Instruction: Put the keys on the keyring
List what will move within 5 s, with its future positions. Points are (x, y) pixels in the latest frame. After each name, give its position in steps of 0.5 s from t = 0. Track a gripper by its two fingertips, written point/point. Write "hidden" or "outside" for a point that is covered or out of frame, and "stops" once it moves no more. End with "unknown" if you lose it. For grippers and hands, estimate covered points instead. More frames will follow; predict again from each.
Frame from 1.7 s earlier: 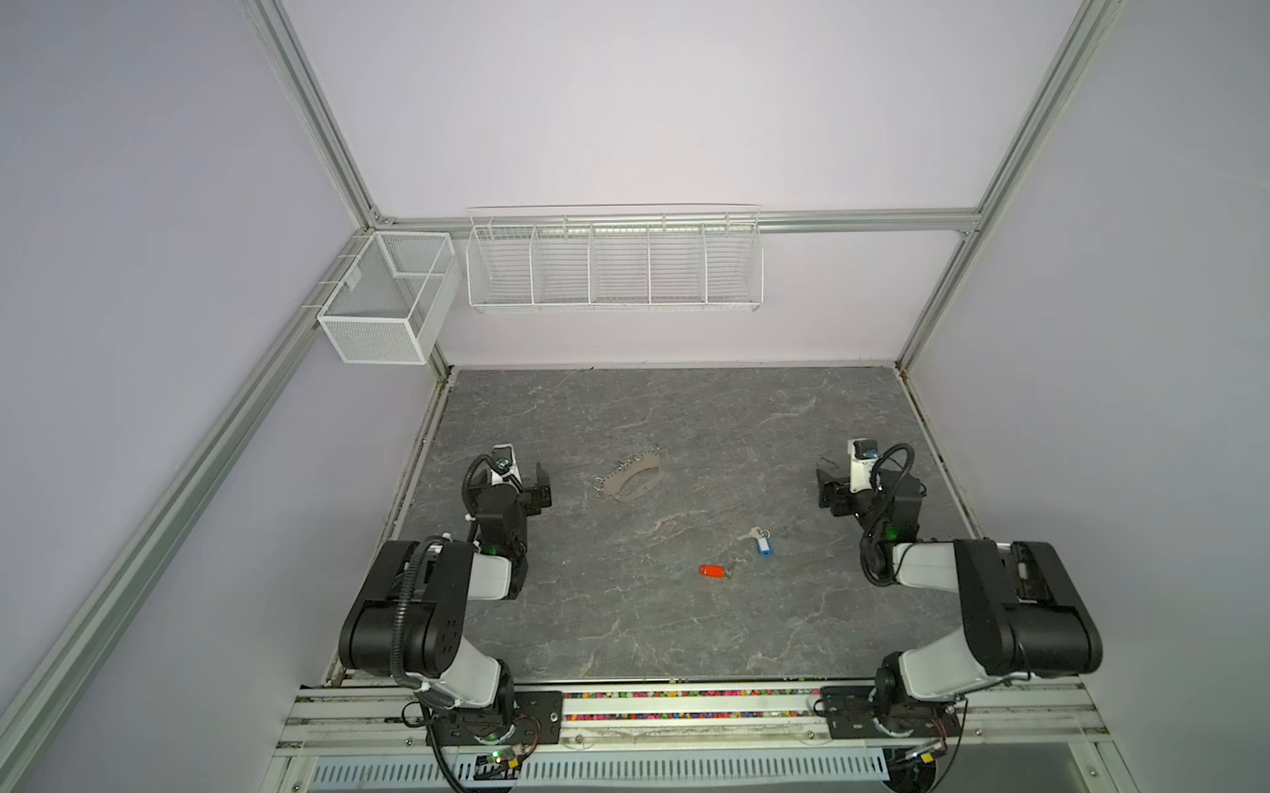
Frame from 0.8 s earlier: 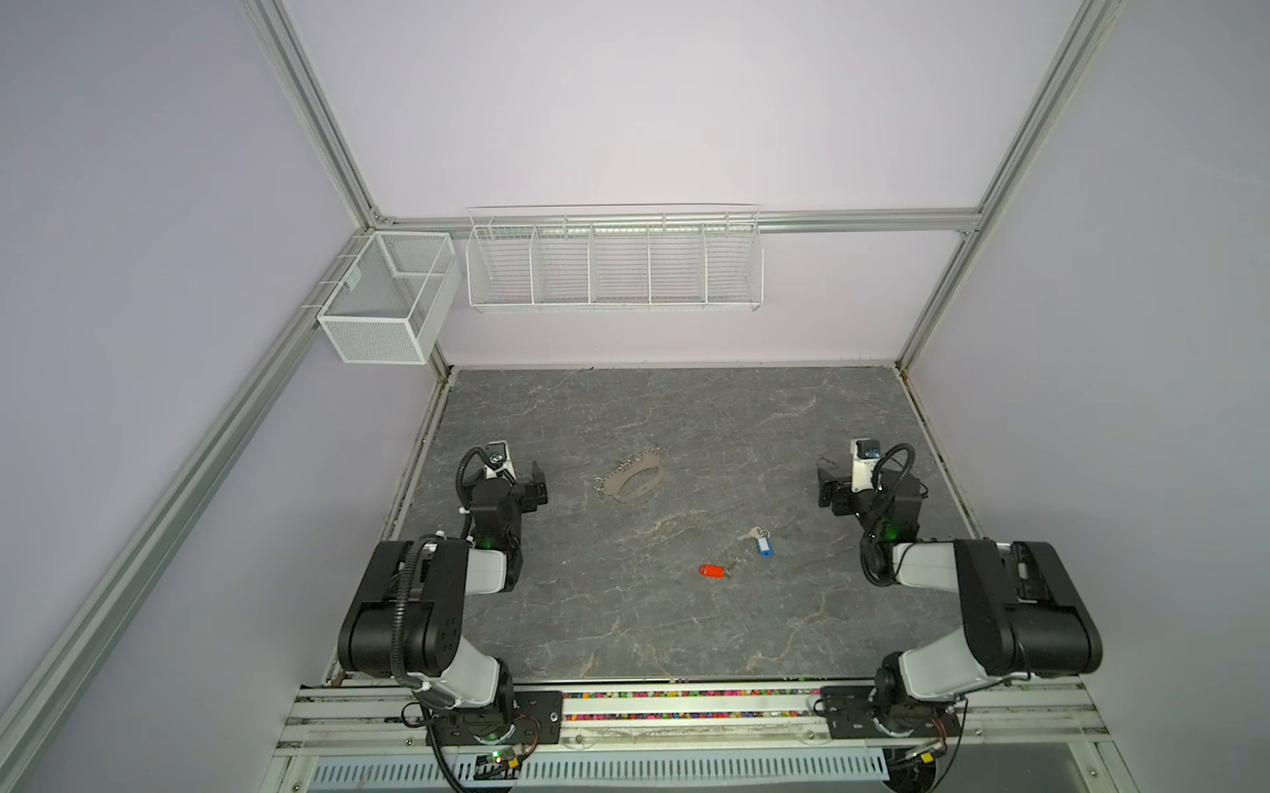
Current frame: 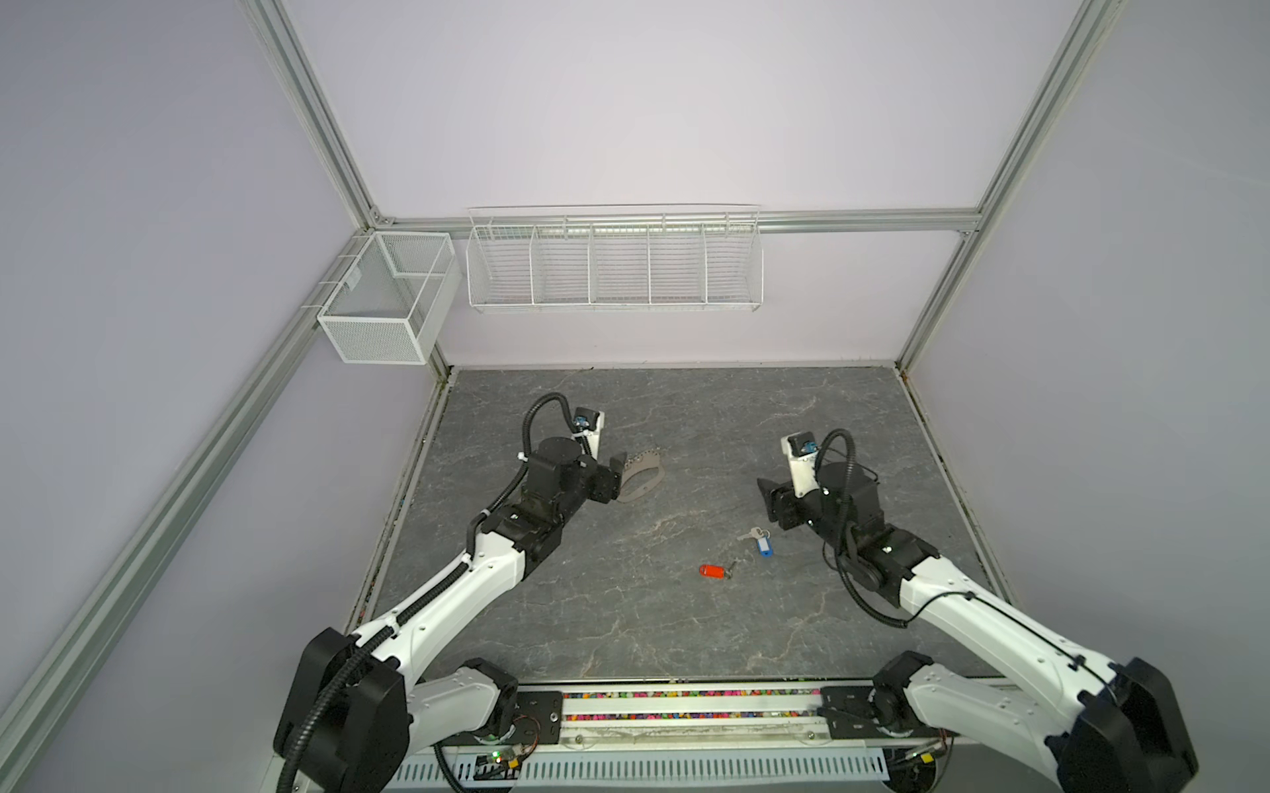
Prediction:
curved metal plate with keyrings: (631, 474) (631, 474) (631, 474) (632, 474) (634, 474) (638, 474) (642, 474) (662, 461) (673, 454) (681, 466) (693, 488)
left gripper: (595, 448)/(625, 454) (592, 458)/(613, 465) (588, 468)/(601, 476) (592, 474)/(603, 482) (598, 479)/(607, 487) (606, 484)/(612, 490) (616, 482)/(618, 485) (644, 456)/(645, 458) (671, 435)/(671, 437) (682, 445)/(682, 447) (693, 445)/(693, 447)
right gripper: (758, 480)/(790, 472) (713, 487)/(738, 477) (669, 495)/(686, 483) (667, 492)/(682, 480) (672, 488)/(686, 476) (675, 486)/(689, 474) (681, 486)/(695, 474) (709, 475)/(729, 461) (728, 475)/(752, 458) (731, 491)/(749, 466) (728, 488)/(737, 463)

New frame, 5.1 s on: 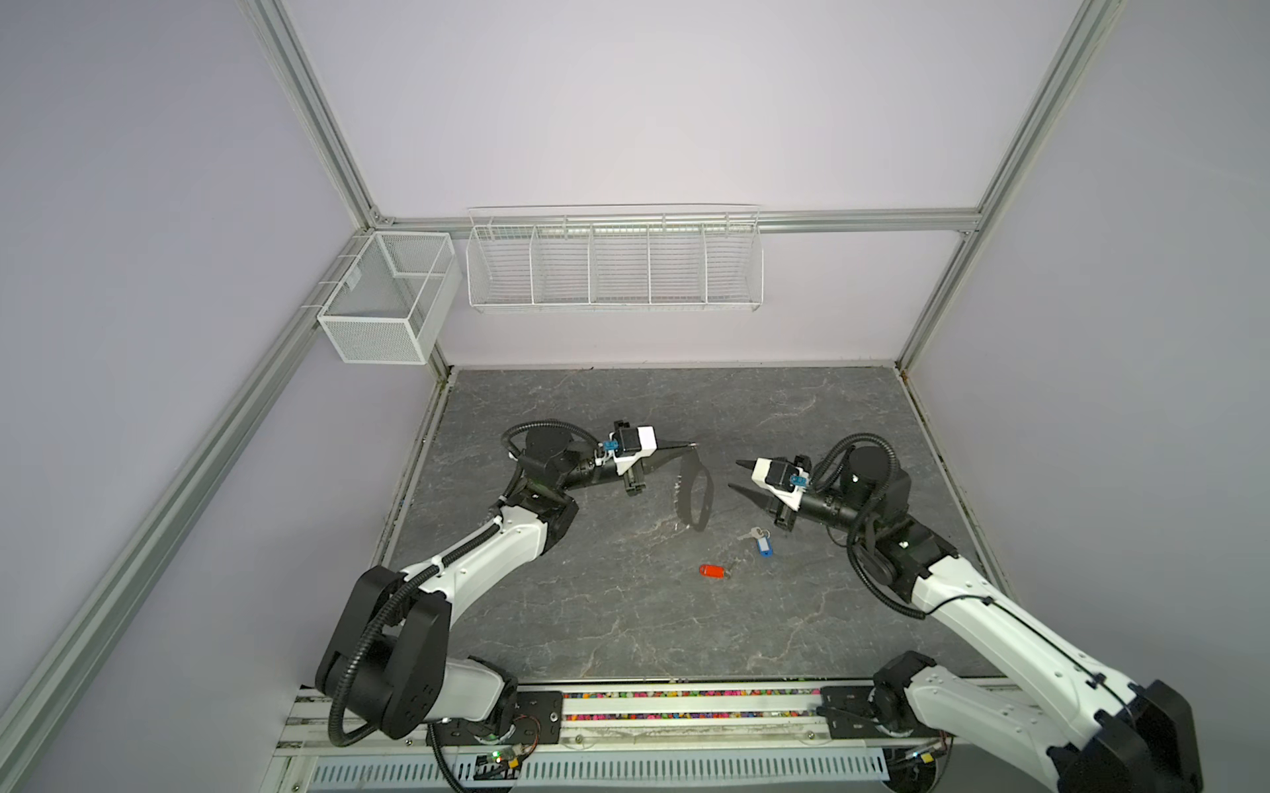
left gripper: (695, 444)/(695, 446) (698, 446)/(698, 448) (705, 447)/(705, 449) (711, 449)/(711, 451) (712, 452)/(712, 454) (712, 448)/(712, 456) (710, 442)/(711, 465) (720, 459)/(715, 478) (726, 464)/(720, 479) (723, 468)/(720, 475) (721, 464)/(721, 466)
right gripper: (726, 486)/(734, 462) (716, 468)/(722, 448) (714, 465)/(719, 449) (712, 461)/(716, 450) (712, 458)/(716, 449) (713, 458)/(714, 456) (715, 469)/(715, 467) (716, 476)/(716, 474) (716, 476)/(716, 474) (716, 477)/(717, 473) (728, 484)/(732, 468)

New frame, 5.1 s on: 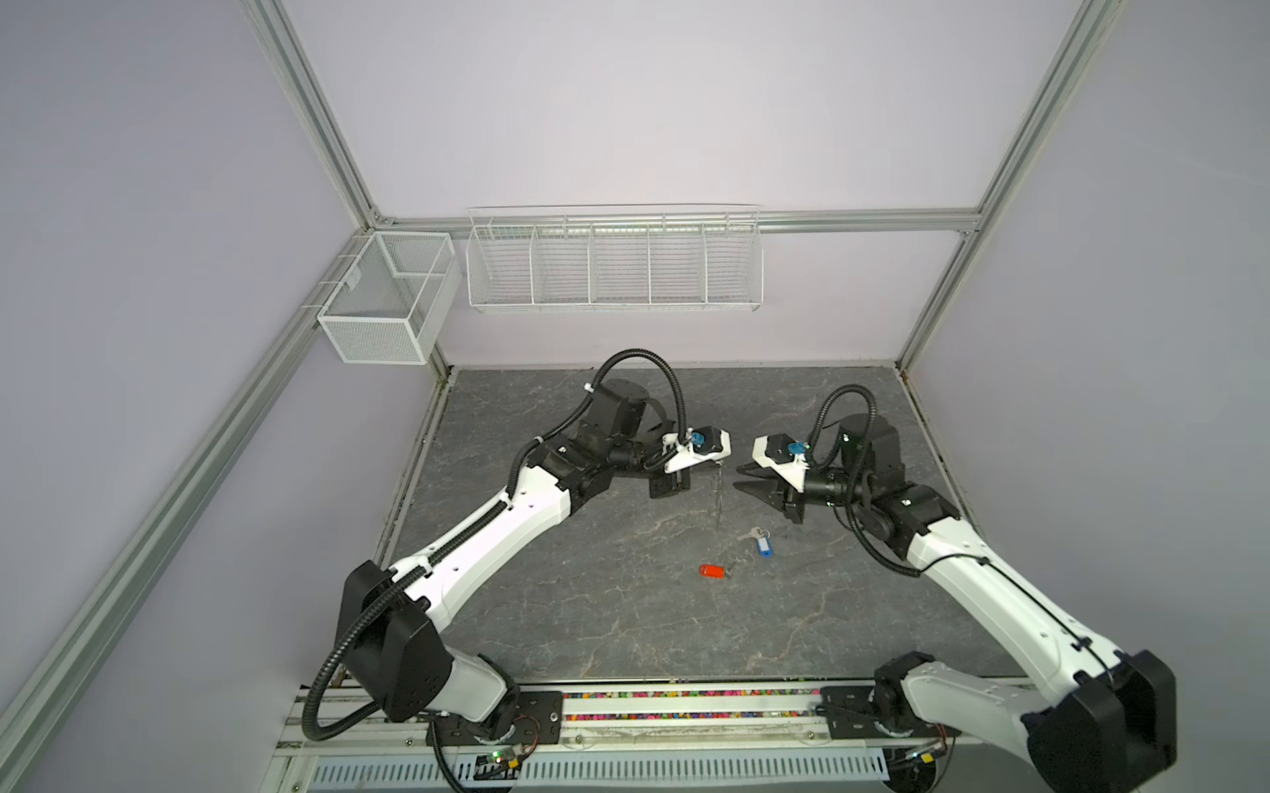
curved metal plate with keyrings: (716, 496) (726, 486) (726, 487) (715, 516) (711, 531) (714, 533) stops
left gripper: (722, 462)/(722, 464) (732, 450)/(732, 452) (734, 452)/(734, 454) (720, 485)/(720, 487) (715, 502)/(715, 504) (717, 501)/(717, 503) (720, 498)/(720, 500) (722, 496)/(722, 498) (723, 494)/(722, 500) (716, 479)/(716, 507) (700, 479)/(710, 506)
right gripper: (732, 486)/(736, 468) (736, 474)/(740, 460) (735, 474)/(739, 458) (728, 491)/(732, 477) (722, 513)/(724, 499) (721, 513)/(723, 500) (722, 507)/(724, 496) (722, 503)/(724, 495) stops

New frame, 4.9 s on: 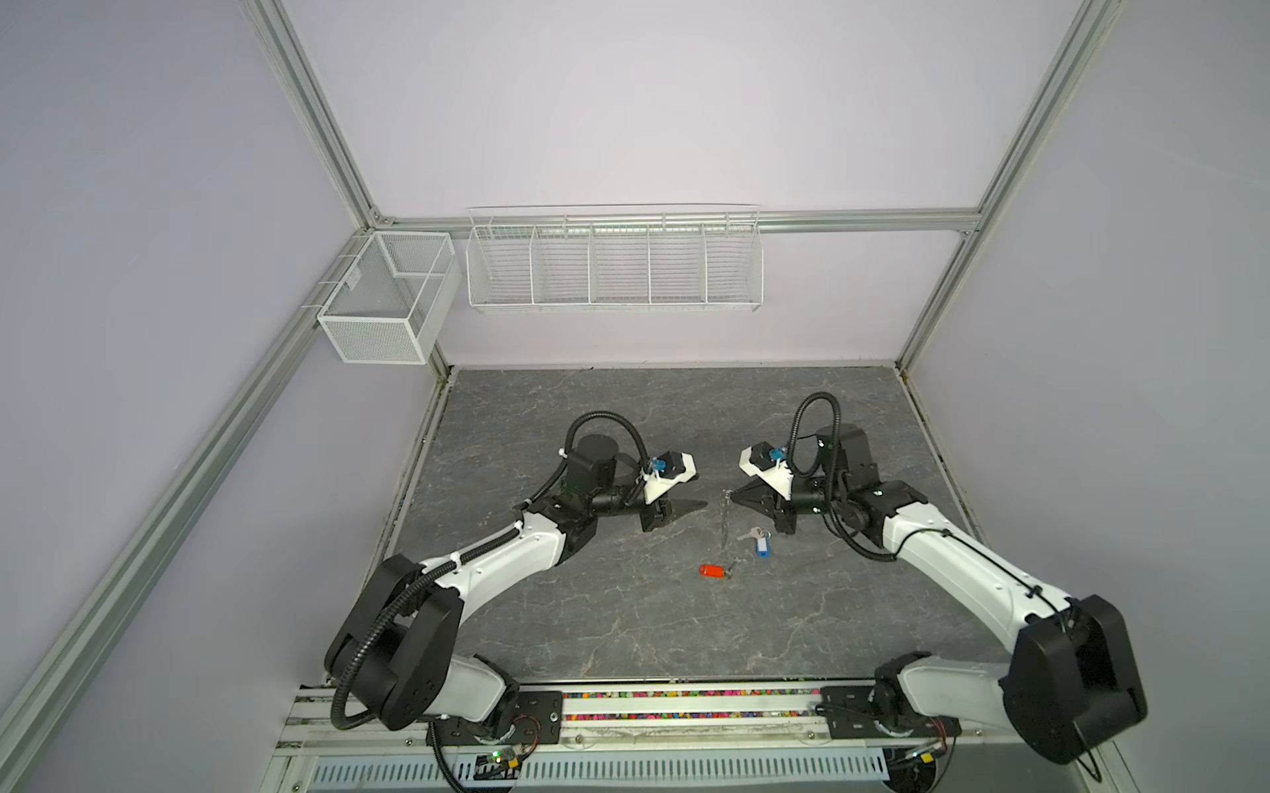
left gripper: (696, 476)/(708, 504) (712, 494)/(718, 513) (713, 499)/(717, 511) stops
right gripper: (730, 498)/(730, 496) (726, 508)/(726, 506) (723, 509)/(723, 506) (719, 511)/(719, 506) (720, 521)/(722, 506) (720, 521)/(722, 508) (720, 521)/(721, 509) (719, 521)/(721, 509) (719, 521)/(721, 511) (718, 521)/(719, 515) (733, 507)/(733, 504)

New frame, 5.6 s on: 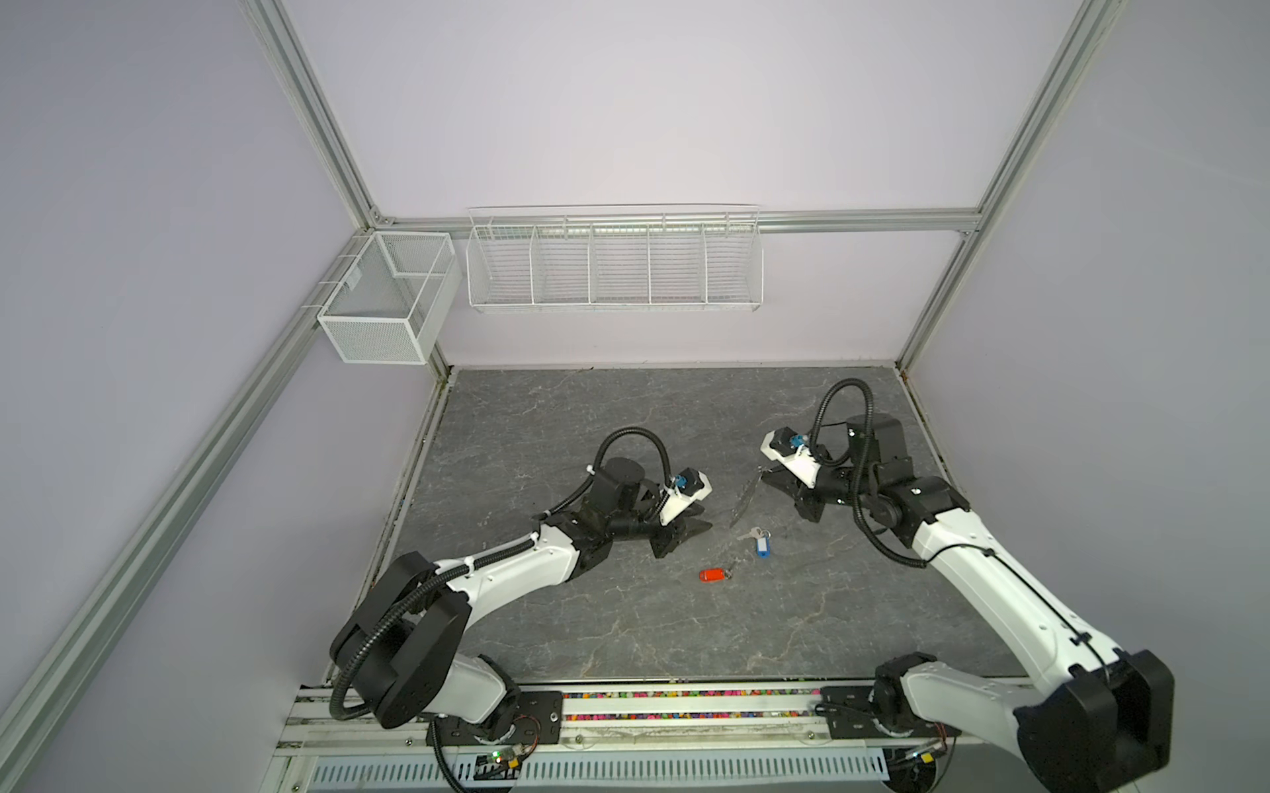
curved metal plate with keyrings: (744, 504) (772, 504) (775, 508) (773, 514) (771, 515) (770, 515) (770, 515) (764, 522) (749, 534) (741, 532) (737, 533)
key with red tag: (716, 575) (716, 575) (716, 575) (716, 575) (716, 575) (716, 575) (716, 575) (721, 556) (724, 529) (737, 522) (742, 520)
left gripper: (704, 508)/(712, 525) (719, 546)/(717, 562) (725, 556)/(720, 572) (729, 560)/(722, 576) (731, 562)/(725, 576) (731, 566)/(728, 572) (730, 567)/(728, 571) (725, 545)/(723, 549) (729, 519)/(729, 521) (740, 512)/(740, 514) (744, 508)/(744, 510)
right gripper: (762, 478)/(762, 476) (790, 476)/(790, 474) (793, 481)/(793, 479) (790, 488)/(790, 486) (788, 491)/(788, 489) (786, 492)/(786, 490) (786, 492)/(786, 490) (781, 496)/(781, 494) (764, 507)/(764, 505) (752, 510)/(752, 508) (747, 510)/(747, 508)

